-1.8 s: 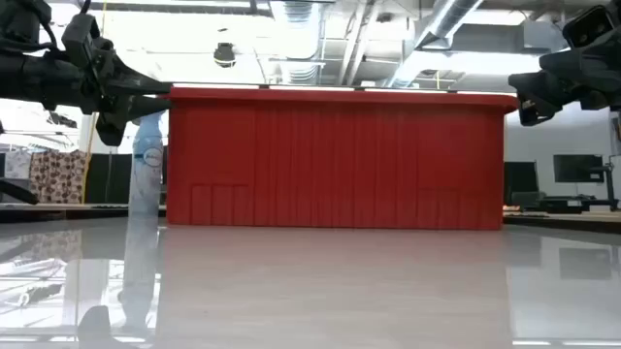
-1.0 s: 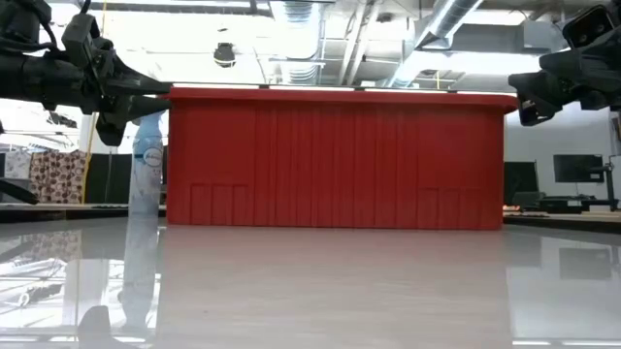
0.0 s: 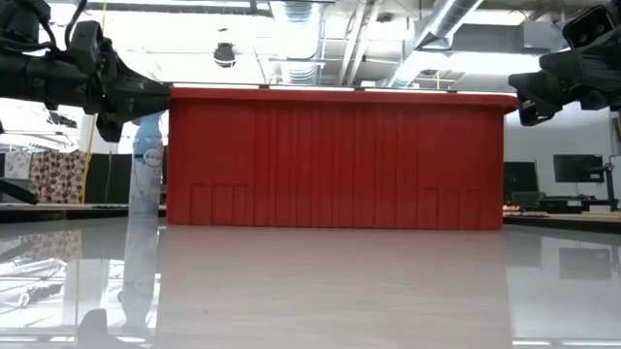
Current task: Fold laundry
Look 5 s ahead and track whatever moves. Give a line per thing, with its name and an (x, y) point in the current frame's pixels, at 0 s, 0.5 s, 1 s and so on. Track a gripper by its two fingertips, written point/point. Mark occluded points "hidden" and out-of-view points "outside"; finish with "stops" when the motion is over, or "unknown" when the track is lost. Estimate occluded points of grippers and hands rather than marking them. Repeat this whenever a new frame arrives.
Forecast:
red plastic bin: (336, 158) (336, 158) (336, 158) (336, 155) (336, 152) (335, 154) (334, 156) (332, 156) (330, 157) (324, 162) (321, 164)
robot's left gripper: (171, 105)/(171, 94) (172, 100)/(172, 86) (171, 104)/(172, 89) (170, 110)/(172, 94) (171, 94)/(171, 78) (166, 83)/(165, 64) (144, 138)/(150, 123) (140, 141)/(146, 117) (140, 142)/(147, 117) (152, 124)/(158, 98) (181, 83)/(185, 57)
robot's right gripper: (539, 67)/(509, 85) (538, 67)/(508, 85) (536, 61)/(510, 88) (514, 18)/(494, 49) outside outside outside/(379, 3) (350, 96)/(349, 101) (322, 110)/(328, 110) (317, 126)/(325, 123) (305, 48)/(313, 49)

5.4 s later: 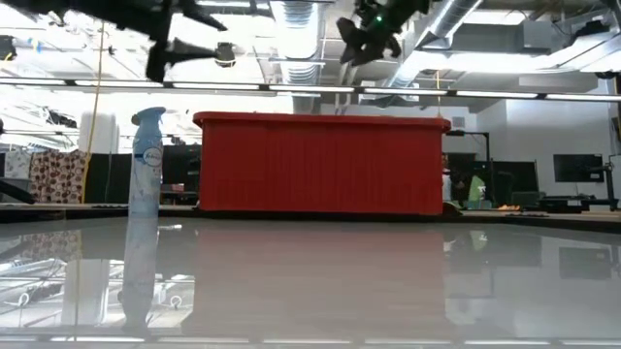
blue shorts: hidden hidden hidden hidden hidden hidden hidden (323, 62) (279, 38) (256, 95) (237, 197)
robot's left gripper: (222, 51)/(230, 28) (247, 35)/(260, 20) (238, 62)/(251, 48) (231, 66)/(244, 55) (231, 66)/(244, 55) (231, 66)/(243, 55) (232, 65)/(244, 55) (235, 66)/(243, 51) (204, 60)/(206, 36) (195, 51)/(193, 24) (168, 59)/(157, 33)
robot's right gripper: (341, 66)/(351, 69) (352, 117)/(361, 123) (335, 138)/(344, 144) (323, 175)/(333, 181) (328, 150)/(329, 150) (333, 97)/(334, 98) (321, 19)/(322, 20) outside outside outside outside/(315, 5)

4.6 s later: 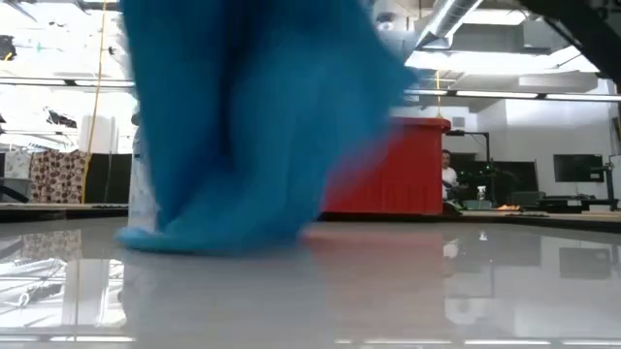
blue shorts: (254, 111) (233, 218) (233, 218) (233, 218) (233, 218) (235, 218) (258, 215) (288, 209) stops
robot's left gripper: (187, 52)/(185, 24) (164, 59)/(148, 33) (162, 56)/(111, 48) (172, 81)/(91, 96) (98, 53)/outside (149, 202)/(44, 263) (171, 234)/(114, 273) (222, 189)/(221, 190) (229, 174)/(228, 174) (231, 177)/(230, 178) (238, 180)/(237, 180)
robot's right gripper: outside outside outside outside outside outside outside outside (453, 116)/(476, 137) (409, 204)/(429, 212) (381, 217)/(408, 224)

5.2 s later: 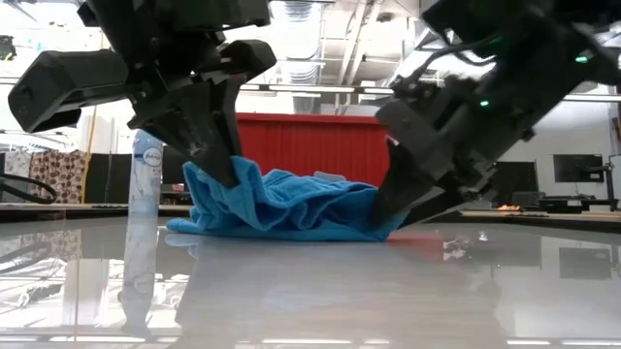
blue shorts: (287, 205) (281, 195) (244, 170) (207, 146) (170, 121) (218, 143) (262, 162) (269, 181) (272, 202) (250, 219) (241, 226)
robot's left gripper: (241, 179)/(240, 179) (260, 147)/(259, 147) (253, 65)/(253, 65) outside outside outside (185, 17)/(185, 17) (211, 117)/(211, 117) (226, 158)/(228, 157) (233, 160)/(238, 160) (218, 140)/(208, 122)
robot's right gripper: (367, 222)/(391, 226) (365, 216)/(367, 218) (353, 73)/(355, 77) outside outside outside outside (360, 83)/(362, 86) (357, 150)/(367, 155) (350, 158)/(364, 165) (365, 141)/(370, 153)

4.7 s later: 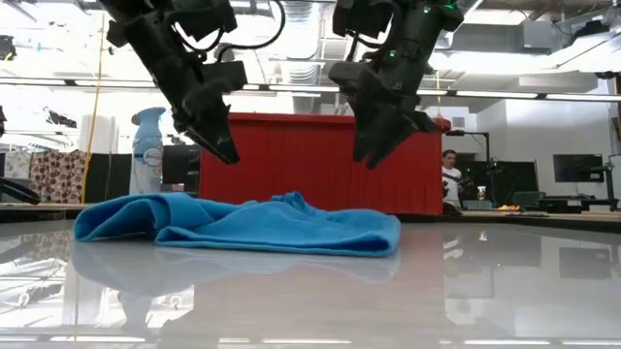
blue shorts: (241, 226) (241, 226) (241, 226) (241, 226) (241, 226) (266, 230) (297, 234) stops
robot's left gripper: (233, 162)/(238, 159) (207, 145)/(194, 134) (195, 169)/(186, 160) (181, 176)/(178, 174) (158, 197)/(158, 197) (126, 233)/(126, 233) (168, 141)/(168, 141) (114, 171)/(113, 171) (215, 144)/(217, 141) (228, 102)/(232, 80) (195, 64)/(199, 42)
robot's right gripper: (356, 161)/(370, 168) (367, 128)/(369, 139) (340, 184)/(343, 192) (342, 190)/(345, 198) (359, 229)/(360, 232) (439, 255)/(434, 257) (484, 239)/(471, 243) (467, 235)/(457, 240) (458, 233)/(449, 238) (411, 215)/(408, 224) (343, 135)/(348, 158)

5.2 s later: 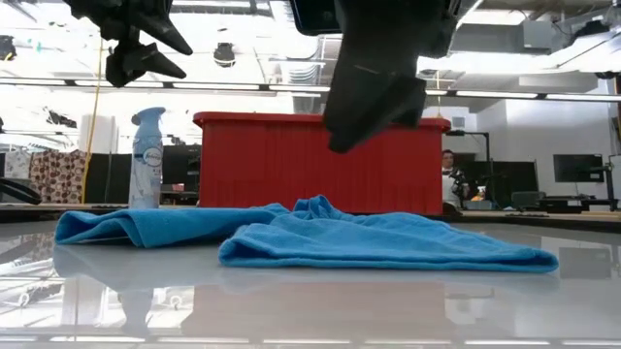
blue shorts: (301, 235) (301, 235) (301, 235) (301, 235) (301, 235) (301, 235) (302, 235) (304, 235) (308, 233) (291, 218) (290, 206)
robot's left gripper: (187, 73)/(193, 53) (185, 65)/(190, 43) (163, 109)/(172, 90) (146, 138)/(165, 120) (101, 188)/(129, 165) (80, 212)/(110, 189) (85, 235)/(119, 209) (88, 240)/(122, 217) (115, 234)/(117, 233) (157, 189)/(157, 188) (219, 126)/(219, 125)
robot's right gripper: (332, 119)/(338, 144) (239, 88)/(249, 105) (267, 134)/(277, 143) (266, 178)/(273, 185) (246, 184)/(254, 192) (250, 197)/(260, 201) (249, 198)/(259, 202) (253, 229)/(260, 231) (261, 225)/(261, 226) (252, 180)/(252, 180) (260, 164)/(261, 165)

